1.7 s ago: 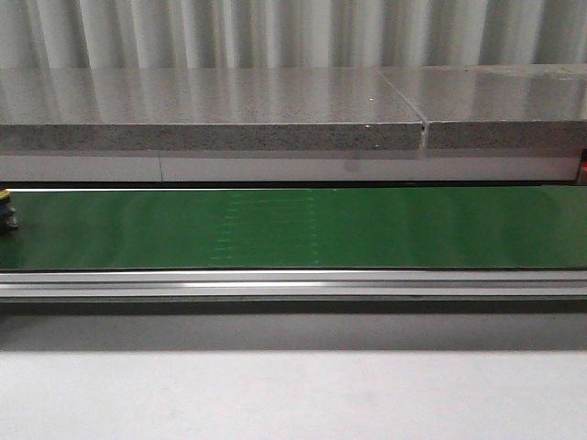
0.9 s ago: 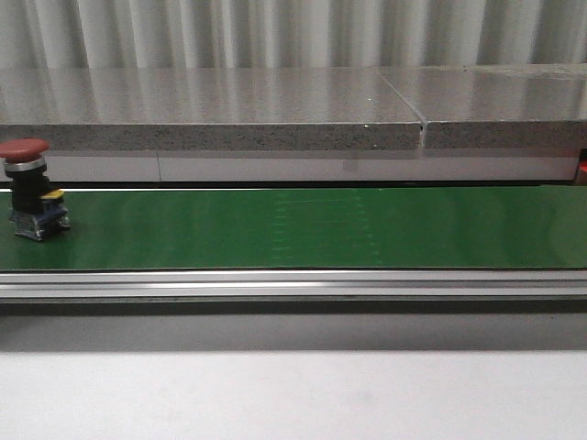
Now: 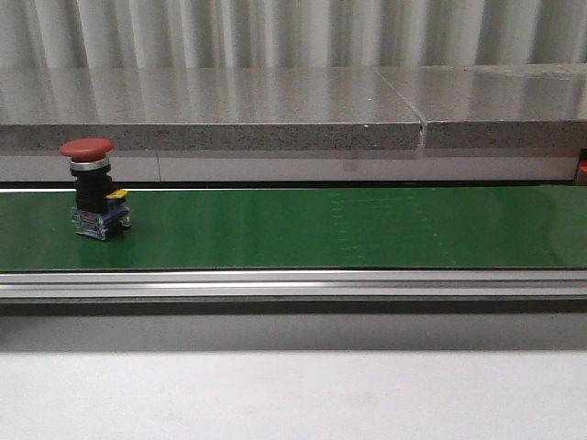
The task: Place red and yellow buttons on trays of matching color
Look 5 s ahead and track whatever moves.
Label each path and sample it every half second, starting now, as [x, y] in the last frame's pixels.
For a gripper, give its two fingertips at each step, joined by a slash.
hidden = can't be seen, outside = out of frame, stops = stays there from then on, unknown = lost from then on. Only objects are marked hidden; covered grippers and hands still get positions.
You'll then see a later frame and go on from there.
red button with yellow tab: [95, 189] [132, 188] [168, 188] [204, 188] [239, 187] [275, 187] [312, 187] [350, 187] [389, 186] [426, 186] [464, 185]
yellow mushroom button: hidden hidden hidden hidden hidden hidden hidden hidden [10, 192] [38, 190] [72, 190]

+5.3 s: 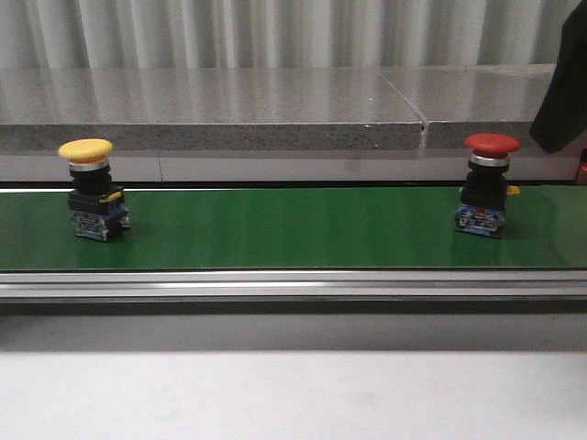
red button with yellow tab: [486, 185] [522, 178] [543, 148] hidden hidden hidden hidden hidden hidden hidden hidden
yellow mushroom button: [94, 190] [130, 189] [167, 189] [206, 188] [245, 188] [281, 188] [317, 188] [351, 188] [390, 187] [430, 187] [465, 187]
black robot gripper: [548, 151]/[585, 148] [496, 168]/[572, 164] [506, 144]/[562, 136] outside outside outside outside outside [580, 80]/[585, 78] [552, 172]/[585, 168] [469, 198]/[524, 186]

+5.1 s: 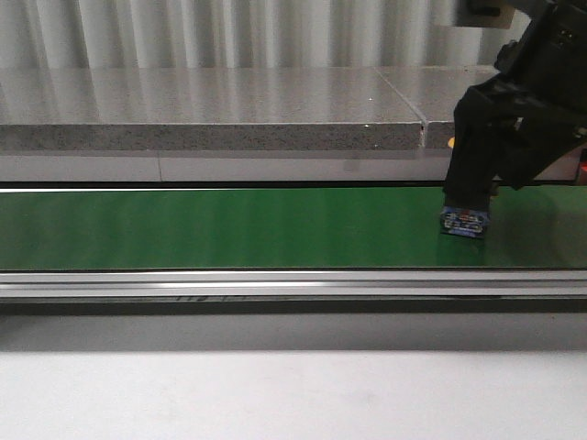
yellow mushroom button: [470, 187] [509, 182] [585, 151] hidden hidden hidden hidden hidden hidden hidden hidden
black robot gripper: [459, 202]/[516, 188] [480, 197]/[525, 184] [579, 147]/[585, 137] outside outside outside outside outside outside outside outside

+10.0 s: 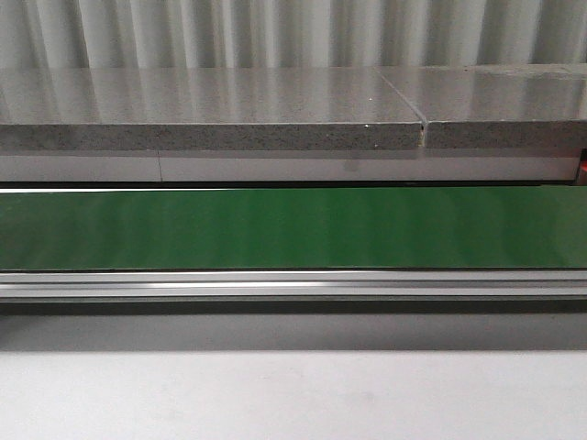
red mushroom button: hidden hidden hidden hidden [19, 191] [39, 190] [76, 190] [114, 190] [149, 189] [183, 189] [220, 189]

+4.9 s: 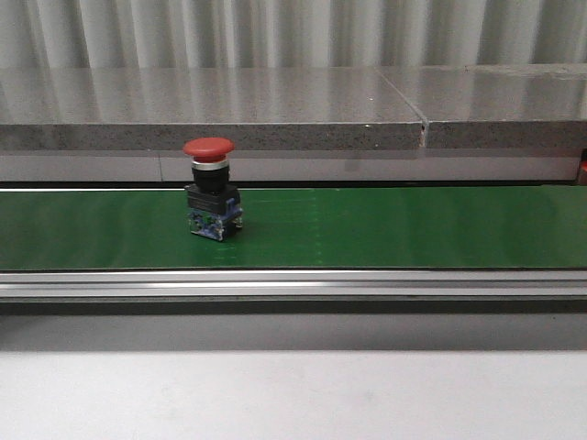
red mushroom button: [213, 189] [249, 189] [285, 189] [320, 188] [357, 188] [394, 188] [431, 188] [468, 187] [505, 187] [551, 146] hidden
yellow button with yellow tab: hidden hidden hidden [2, 205] [24, 196] [54, 192] [89, 191] [125, 191] [160, 191] [197, 191] [235, 191]
black robot gripper: outside outside outside outside outside outside outside outside [459, 181]/[536, 175] [502, 142]/[566, 134] outside

